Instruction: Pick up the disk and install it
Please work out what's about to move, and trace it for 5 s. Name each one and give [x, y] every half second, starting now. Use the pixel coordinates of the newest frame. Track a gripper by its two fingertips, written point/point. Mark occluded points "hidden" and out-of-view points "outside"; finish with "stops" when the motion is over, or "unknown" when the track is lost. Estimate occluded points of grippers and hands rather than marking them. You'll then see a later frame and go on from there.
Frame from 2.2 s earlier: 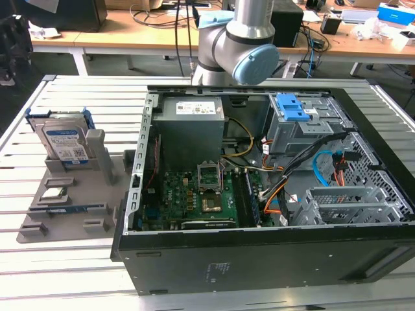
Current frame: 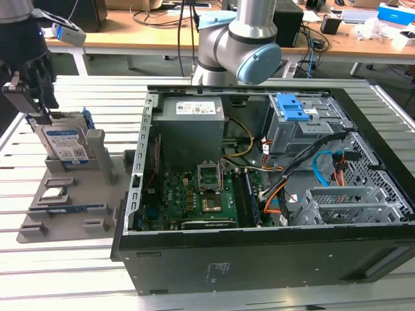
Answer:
black robot gripper: [44, 124]/[53, 108] [48, 128]/[56, 112] [52, 134]/[60, 118] [55, 137]/[62, 122] [56, 139]/[63, 124] [57, 139]/[62, 127] [58, 138]/[61, 131] [58, 138]/[61, 130] [58, 137]/[61, 130] [58, 137]/[60, 130] [55, 133]/[58, 126]

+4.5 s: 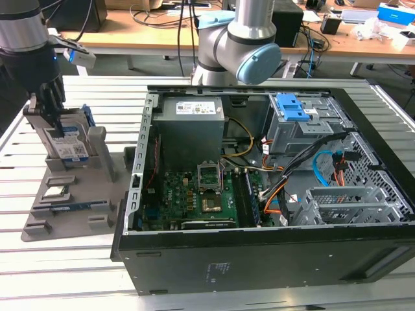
hard disk in blue caddy: [66, 135] [65, 132] [62, 127] [60, 122] [57, 116] [55, 109] [52, 103] [50, 97] [48, 92] [46, 86] [43, 77]
black robot gripper: [58, 137]/[60, 130] [55, 133]/[58, 126] [53, 127]/[55, 120] [49, 121]/[53, 113] [46, 114]/[50, 107] [44, 108]/[47, 101] [41, 102]/[44, 95] [38, 96]/[41, 89] [36, 90]/[39, 84] [32, 82]/[36, 76] [28, 74]/[32, 67]

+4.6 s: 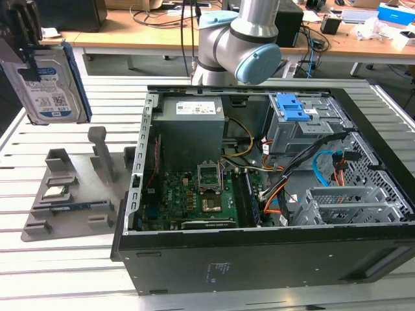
hard disk in blue caddy: [46, 84] [43, 75] [41, 69] [40, 64] [36, 55] [34, 49] [31, 41] [29, 33] [26, 27] [24, 21] [22, 14]
black robot gripper: [32, 81]/[36, 75] [27, 72]/[31, 65] [25, 66]/[29, 60] [23, 61]/[27, 54] [18, 51]/[22, 45] [14, 44]/[19, 38] [11, 35]/[15, 29] [6, 25]/[11, 20] outside outside outside

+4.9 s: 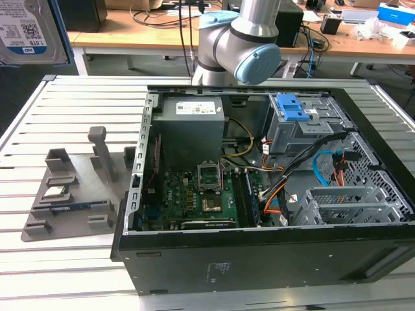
hard disk in blue caddy: [22, 16] [20, 9] [18, 5] [17, 3] [21, 3] [32, 3] [51, 3] [74, 3] [101, 3] [123, 3] [142, 3]

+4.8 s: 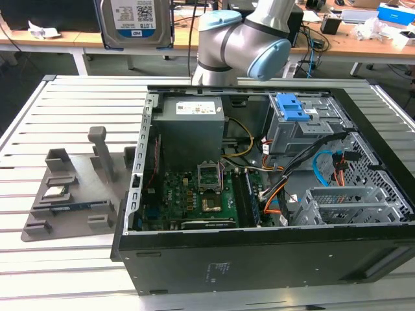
hard disk in blue caddy: [134, 3] [154, 3] [175, 3] [197, 3] [221, 3] [242, 3] [256, 3] [268, 4] [278, 5] [281, 8] [284, 11]

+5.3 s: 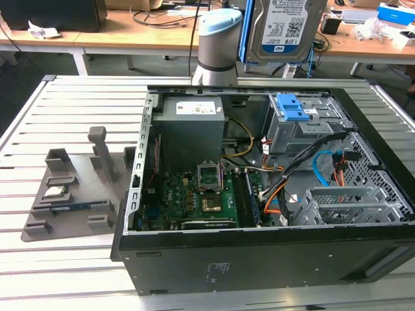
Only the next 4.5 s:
hard disk in blue caddy: [285, 13] [288, 17] [290, 20] [291, 23] [294, 27] [296, 31] [298, 34] [299, 36] [305, 46] [311, 56]
black robot gripper: outside outside outside [293, 6]/[291, 1] [296, 11]/[293, 5] [298, 15]/[295, 8] [299, 17]/[297, 11] [301, 20]/[299, 13] [307, 30]/[304, 23] [313, 40]/[310, 32]

